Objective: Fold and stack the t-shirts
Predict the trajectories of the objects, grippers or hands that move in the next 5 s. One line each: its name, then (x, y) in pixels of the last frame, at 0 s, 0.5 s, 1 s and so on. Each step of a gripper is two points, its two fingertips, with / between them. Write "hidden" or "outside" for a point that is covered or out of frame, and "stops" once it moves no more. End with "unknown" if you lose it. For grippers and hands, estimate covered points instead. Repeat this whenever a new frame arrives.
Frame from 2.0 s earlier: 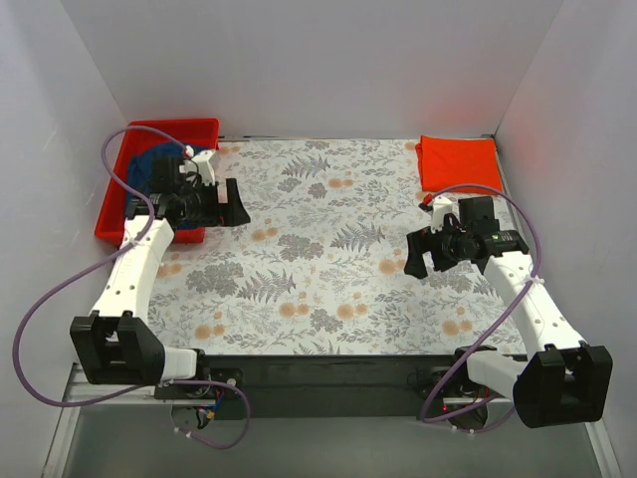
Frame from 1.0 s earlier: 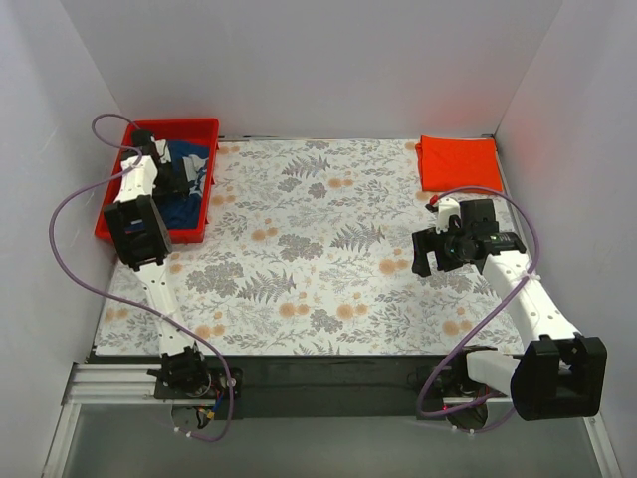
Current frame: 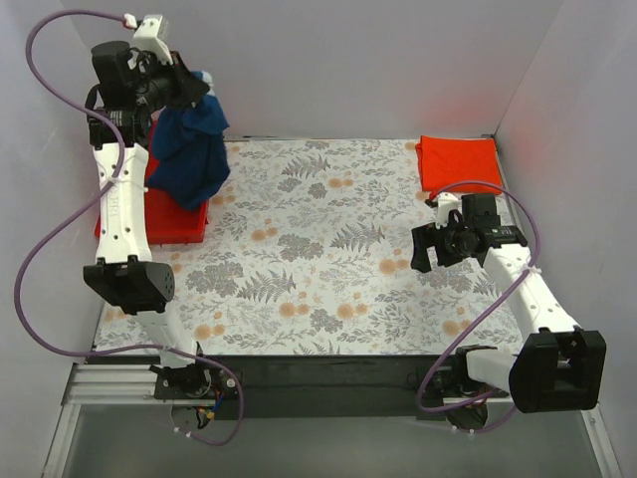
blue t-shirt: (190, 145) (287, 175) (302, 231) (302, 231) (302, 231) (303, 231) (311, 230) (327, 233) (327, 246) (324, 253) (324, 252)
robot's left gripper: (205, 85)/(208, 85) (256, 96)/(258, 96) (223, 201)/(240, 192) (255, 246)/(270, 250) (264, 264)/(276, 272) (271, 264)/(275, 267) (249, 225)/(251, 226) (233, 214)/(235, 214) (223, 228)/(224, 229) (218, 257)/(220, 258) (219, 256)/(221, 257)
robot's right gripper: (413, 264)/(440, 254) (415, 262)/(442, 252) (403, 266)/(427, 251) (376, 279)/(391, 263) (368, 269)/(381, 256) (373, 260)/(373, 260) (408, 237)/(408, 237) (436, 246)/(436, 246) (436, 283)/(442, 273) (435, 290)/(437, 284) (423, 311)/(426, 300)

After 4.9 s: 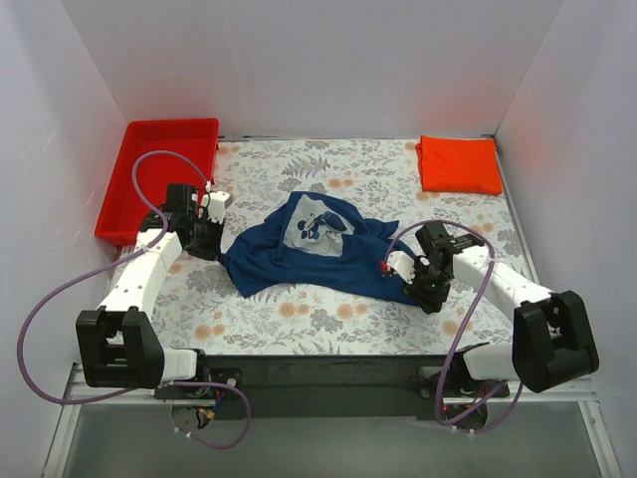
blue t-shirt: (324, 253) (323, 251) (322, 249) (324, 225) (313, 178) (325, 208) (336, 271) (330, 289) (330, 284) (330, 280) (331, 278)
robot's left gripper: (219, 256)/(221, 256) (219, 253)/(221, 254) (221, 252)/(223, 252) (219, 198)/(221, 198) (160, 114)/(163, 114) outside (171, 139)/(174, 140) (228, 186)/(229, 186) (234, 172)/(235, 172) (235, 166)/(237, 166) (234, 181)/(236, 182)
robot's right gripper: (426, 312)/(429, 301) (419, 301)/(423, 290) (421, 287)/(421, 287) (433, 211)/(433, 211) (493, 120)/(493, 120) outside (477, 147)/(477, 147) (428, 207)/(428, 207) (429, 187)/(429, 187) stops

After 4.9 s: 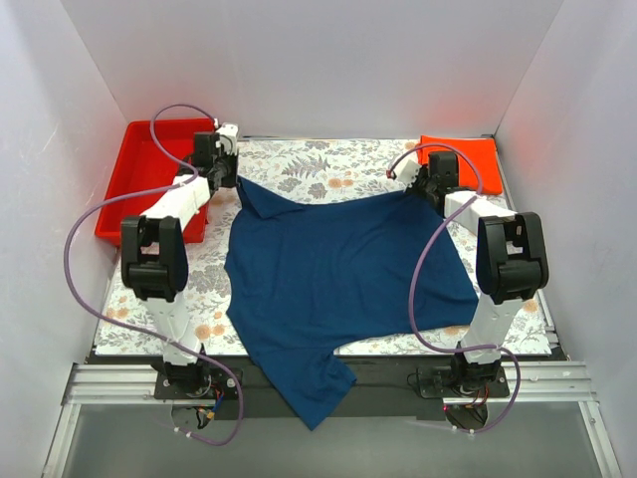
blue t-shirt: (330, 278) (332, 279) (336, 294) stops
robot's left gripper: (235, 177)/(237, 178) (241, 203)/(243, 204) (239, 267)/(241, 268) (250, 253)/(251, 254) (251, 266)/(253, 267) (244, 286)/(246, 287) (245, 280)/(247, 281) (242, 263)/(247, 265) (292, 288)/(295, 291) (289, 296)/(292, 299) (286, 296)/(288, 298)
robot's right gripper: (429, 185)/(429, 185) (437, 185)/(437, 185) (437, 211)/(437, 211) (438, 208)/(438, 208) (441, 215)/(441, 215) (441, 221)/(441, 221) (442, 224)/(442, 224) (446, 223)/(451, 205) (432, 229)/(436, 222) (429, 239)/(433, 234) (430, 239)/(434, 234)

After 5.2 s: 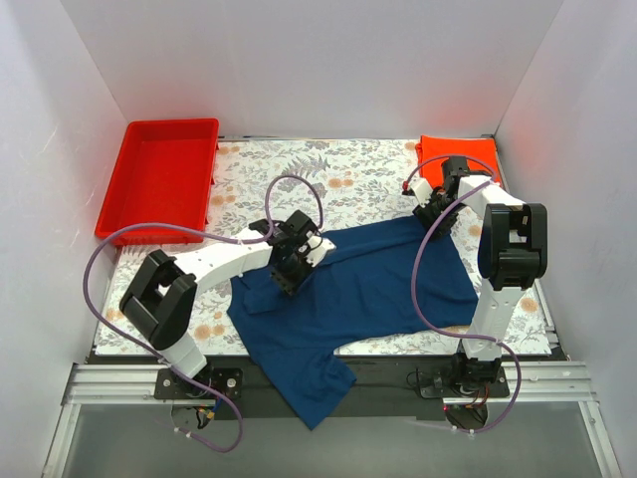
blue t-shirt: (336, 299) (336, 299) (336, 298) (334, 290) (333, 256) stops
robot's left gripper: (292, 296)/(294, 297) (304, 298)/(309, 303) (258, 260)/(269, 264) (239, 263)/(246, 265) (246, 208)/(254, 211) (244, 218)/(268, 234) (247, 262)/(265, 280) (250, 293)/(264, 314) (252, 314)/(260, 338) (257, 315)/(259, 322) (255, 315)/(255, 317)
robot's right gripper: (430, 239)/(434, 234) (432, 239)/(436, 234) (431, 219)/(436, 214) (433, 231)/(439, 224) (428, 208)/(439, 199) (435, 230)/(451, 207) (444, 304)/(450, 291) (449, 294)/(450, 291) (449, 292)/(449, 292) stops

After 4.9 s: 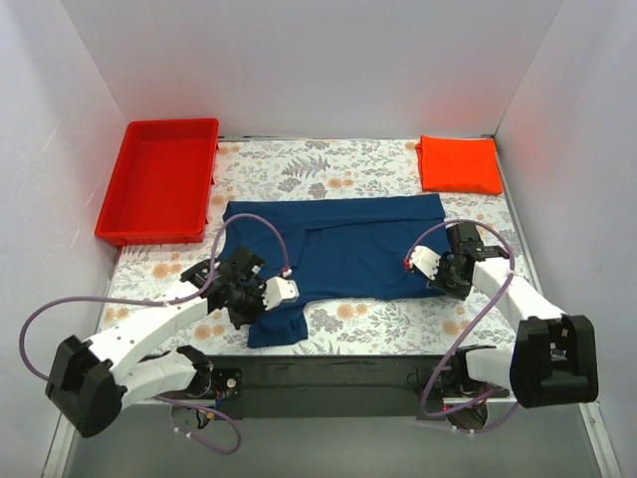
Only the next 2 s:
blue t-shirt: (328, 256) (333, 245) (335, 238) stops
robot's left gripper: (253, 321)/(254, 323) (249, 266)/(250, 268) (256, 228)/(257, 230) (262, 221)/(263, 223) (258, 221)/(259, 222)
robot's right gripper: (452, 292)/(452, 292) (455, 262)/(455, 262) (448, 238)/(448, 238) (444, 235)/(444, 235) (443, 235)/(443, 235)

